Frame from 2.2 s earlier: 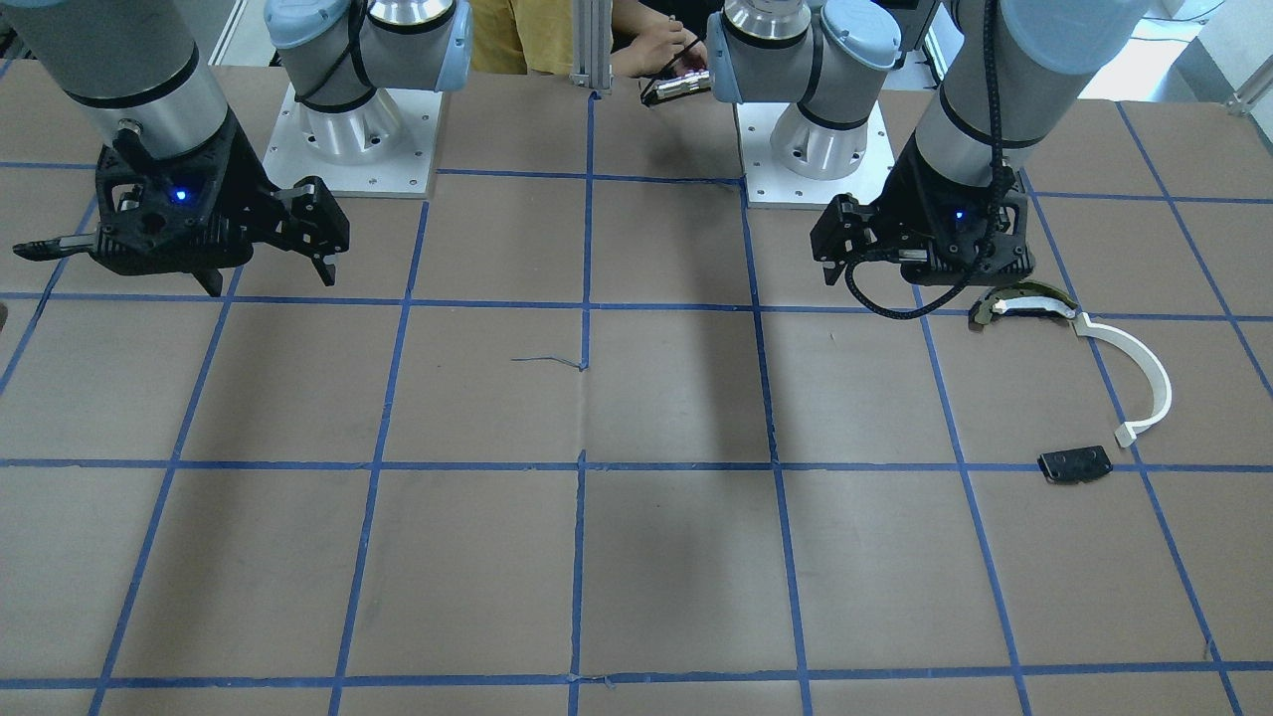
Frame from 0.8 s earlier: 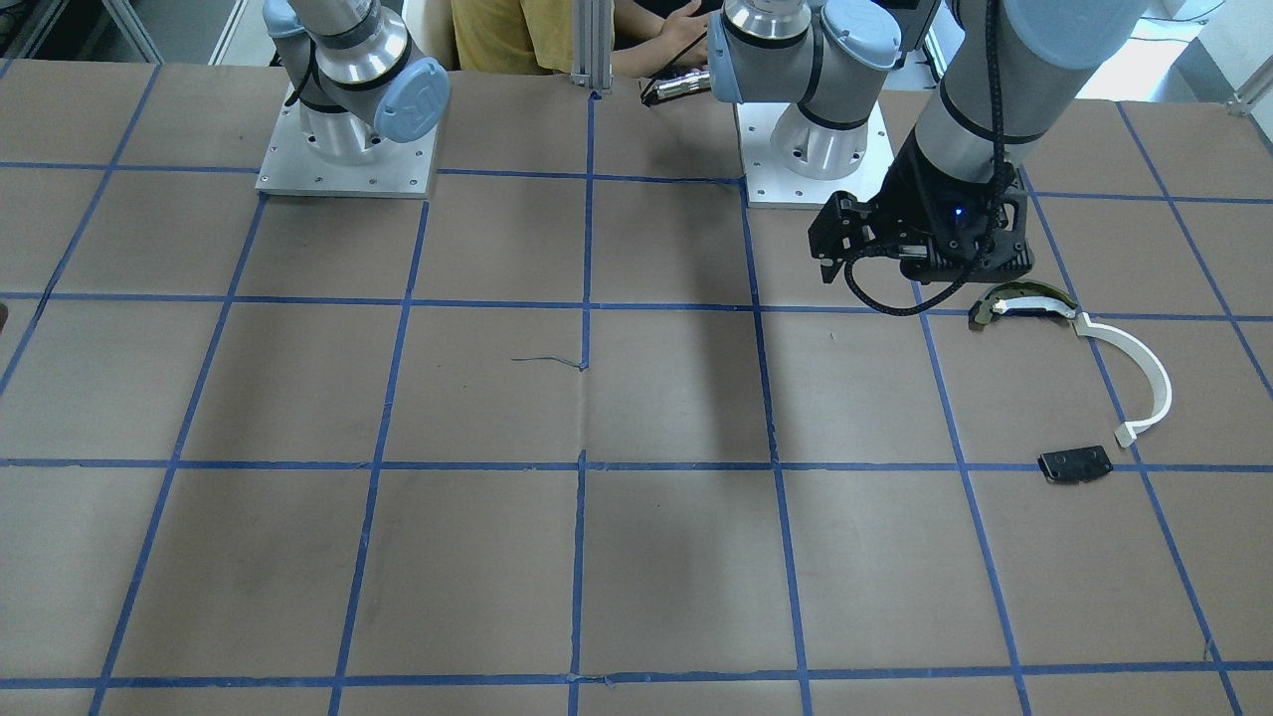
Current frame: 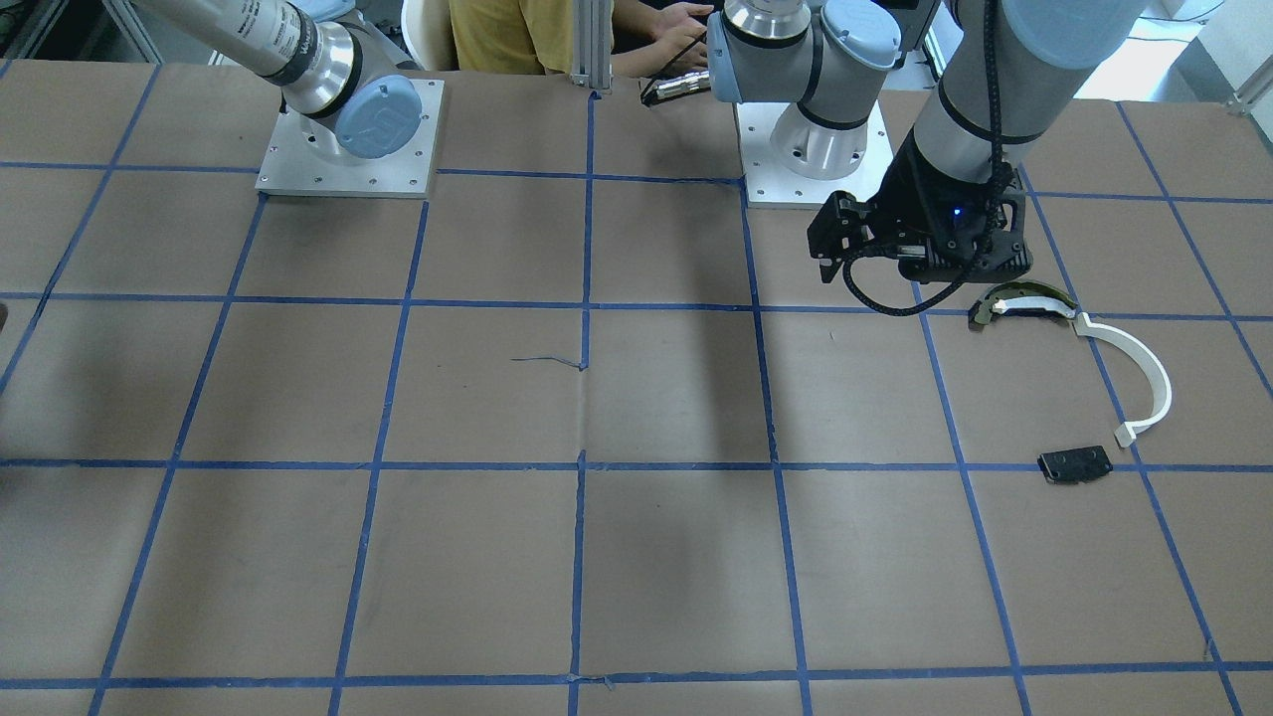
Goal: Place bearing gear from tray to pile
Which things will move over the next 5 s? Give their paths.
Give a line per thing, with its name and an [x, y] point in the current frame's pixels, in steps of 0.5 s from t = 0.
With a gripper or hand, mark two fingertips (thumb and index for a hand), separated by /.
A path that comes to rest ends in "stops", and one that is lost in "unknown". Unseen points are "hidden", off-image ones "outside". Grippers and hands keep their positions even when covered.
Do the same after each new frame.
person's hand: [694, 16]/[706, 22] [689, 25]/[700, 35] [686, 31]/[696, 45] [686, 35]/[696, 50] [686, 39]/[696, 54] [685, 41]/[693, 59] stops
robot's left gripper: [914, 281]/[826, 280] [913, 281]/[825, 280] [913, 281]/[825, 280] [914, 281]/[826, 280] [913, 280]/[826, 280] [912, 280]/[825, 279] [912, 280]/[825, 279] [921, 283]/[833, 282] [920, 292]/[834, 291] [880, 320]/[797, 318] [756, 367]/[678, 360]
robot's right gripper: outside outside outside outside outside [56, 425]/[32, 433] [404, 428]/[383, 431] [594, 397]/[577, 399] [610, 402]/[577, 408] [431, 407]/[346, 412] [126, 384]/[30, 389]

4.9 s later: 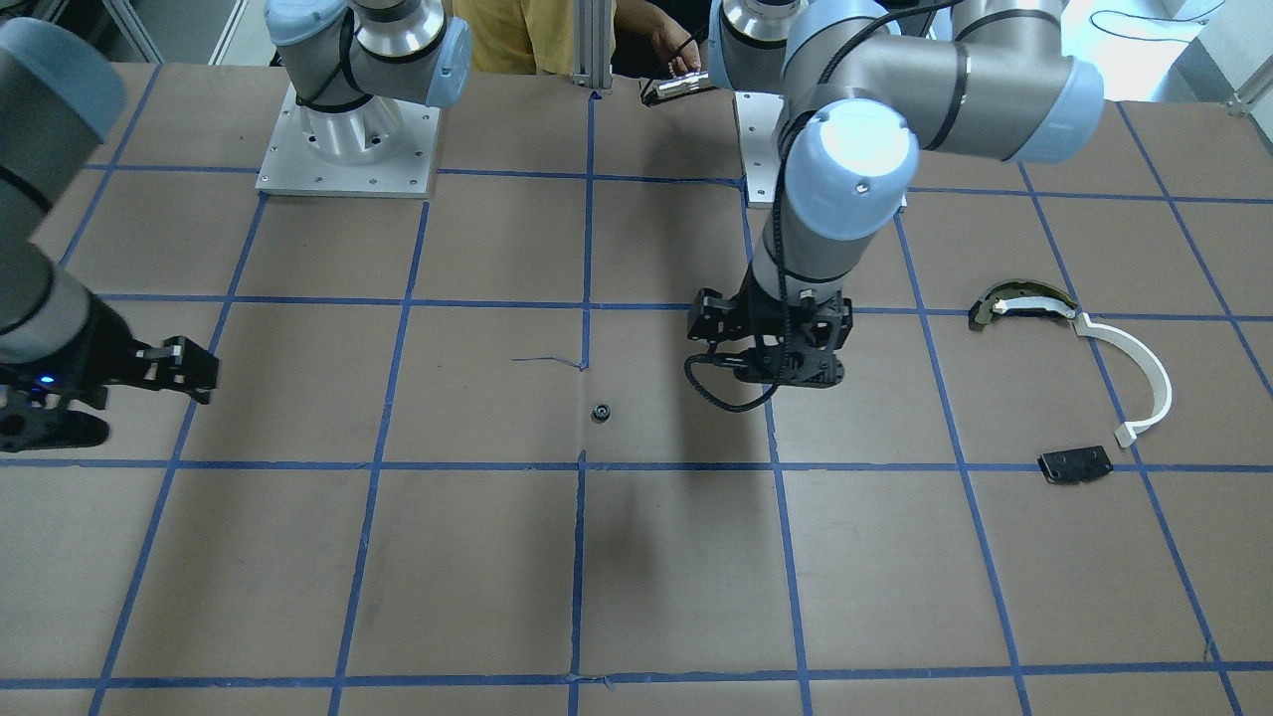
robot's left gripper: [793, 357]/[713, 351] [687, 391]/[614, 381] [643, 414]/[575, 403] [638, 418]/[576, 407] [631, 419]/[583, 411] [617, 417]/[599, 414] [650, 428]/[632, 426] [855, 449]/[835, 451] [1029, 414]/[1010, 415] [1093, 381]/[1076, 381] [1086, 388]/[1070, 389]
robot's right gripper: [205, 392]/[109, 397] outside outside outside outside outside outside outside [133, 458]/[109, 458] [513, 416]/[493, 416] [642, 370]/[624, 371]

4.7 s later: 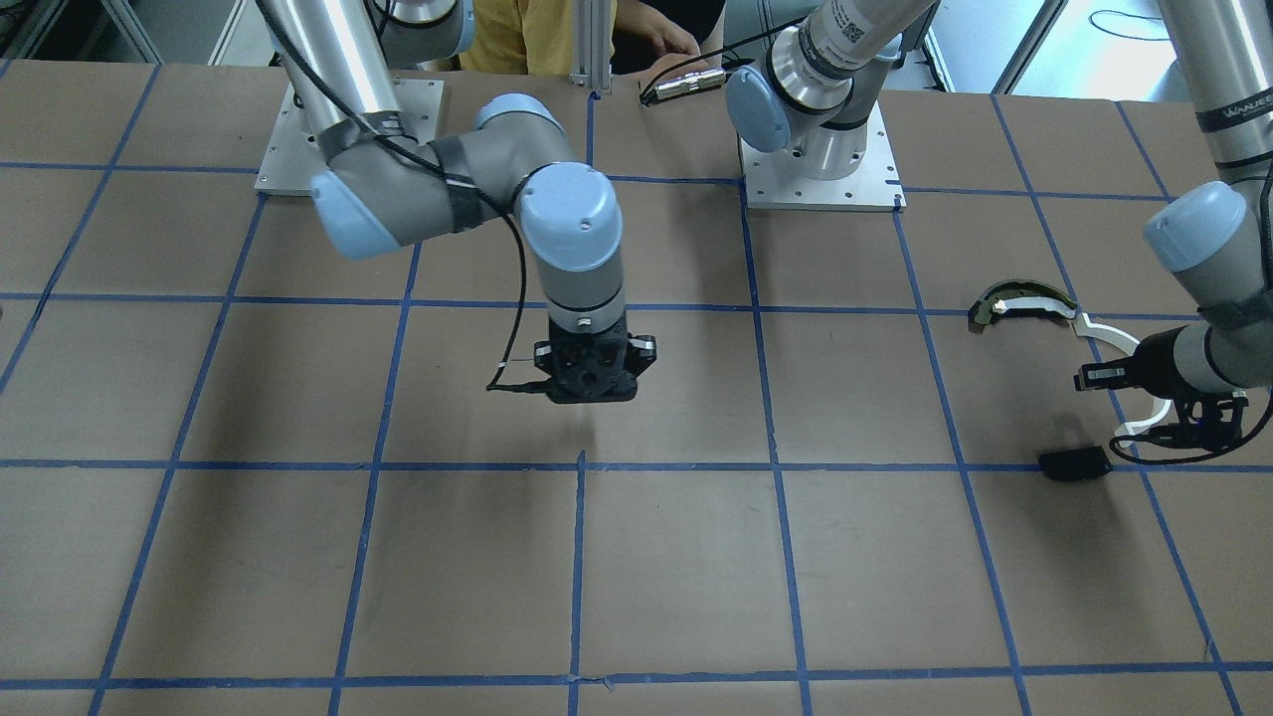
robot's left gripper: [1093, 381]/[1077, 382] [1082, 390]/[1067, 391] [1108, 393]/[1050, 398] [1064, 430]/[992, 427] [893, 441]/[816, 428] [739, 411]/[667, 400] [697, 395]/[630, 386] [678, 391]/[617, 384] [674, 390]/[619, 384] [669, 392]/[645, 390] [672, 404]/[657, 402]
robot's right gripper: [605, 387]/[587, 388] [645, 373]/[625, 375] [578, 423]/[500, 428] [398, 338]/[293, 344] [377, 245]/[270, 255] [359, 288]/[252, 295] [354, 294]/[246, 299] [341, 298]/[234, 303] stops

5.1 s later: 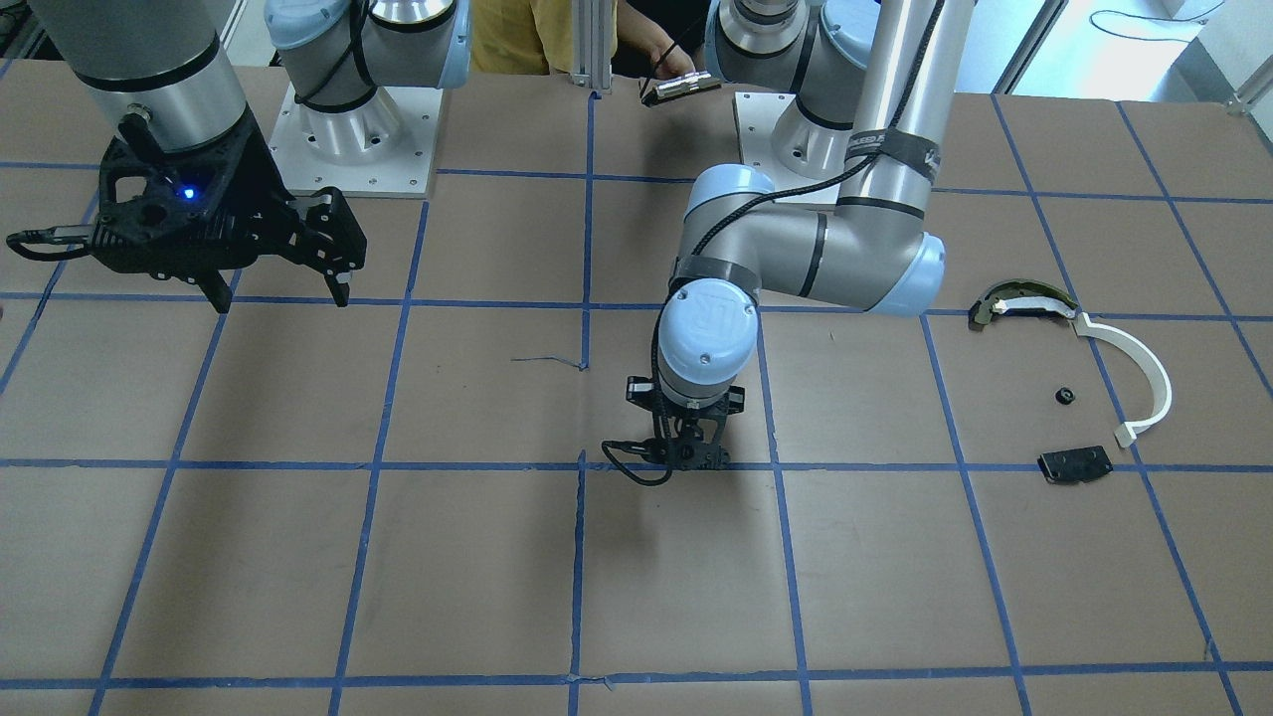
robot's left gripper: [690, 414]/[674, 412] [888, 455]/[871, 456] [1034, 437]/[1018, 437] [1074, 405]/[1059, 405] [1074, 396]/[1061, 397] [1069, 396]/[1055, 396] [1084, 395]/[1043, 397] [1113, 398]/[1050, 400] [1131, 420]/[1050, 415] [1027, 352]/[935, 350] [928, 297]/[836, 299]

